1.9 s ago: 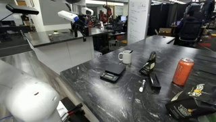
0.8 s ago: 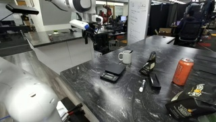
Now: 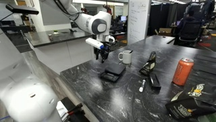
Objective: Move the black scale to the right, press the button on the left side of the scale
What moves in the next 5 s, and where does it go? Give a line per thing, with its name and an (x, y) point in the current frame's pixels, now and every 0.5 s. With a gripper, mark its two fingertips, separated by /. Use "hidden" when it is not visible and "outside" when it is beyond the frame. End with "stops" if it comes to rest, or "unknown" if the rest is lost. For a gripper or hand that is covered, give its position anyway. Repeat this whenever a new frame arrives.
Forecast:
black digital scale: (113, 73) (113, 73) (115, 74) (118, 77) stops
gripper: (103, 62)/(97, 59) (106, 64)/(105, 63) (112, 67)/(112, 67) (117, 70)/(117, 70) (114, 66)/(114, 66) (111, 58)/(111, 58) (107, 63)/(107, 63) (107, 67)/(107, 67) (108, 70)/(108, 70) (107, 74)/(107, 74) (109, 74)/(109, 74)

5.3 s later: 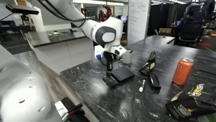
black digital scale: (118, 77) (118, 77) (118, 76) (118, 76) (118, 76) (117, 73) (117, 71) (117, 70) (117, 68) stops
gripper: (108, 74)/(108, 74) (108, 73)/(108, 73) (108, 73)/(108, 73) (107, 74)/(107, 74) (108, 75)/(108, 75) (108, 74)/(108, 74) (105, 72)/(105, 72) (105, 72)/(105, 72) (109, 69)/(109, 69) (109, 69)/(109, 69) (106, 69)/(106, 69)

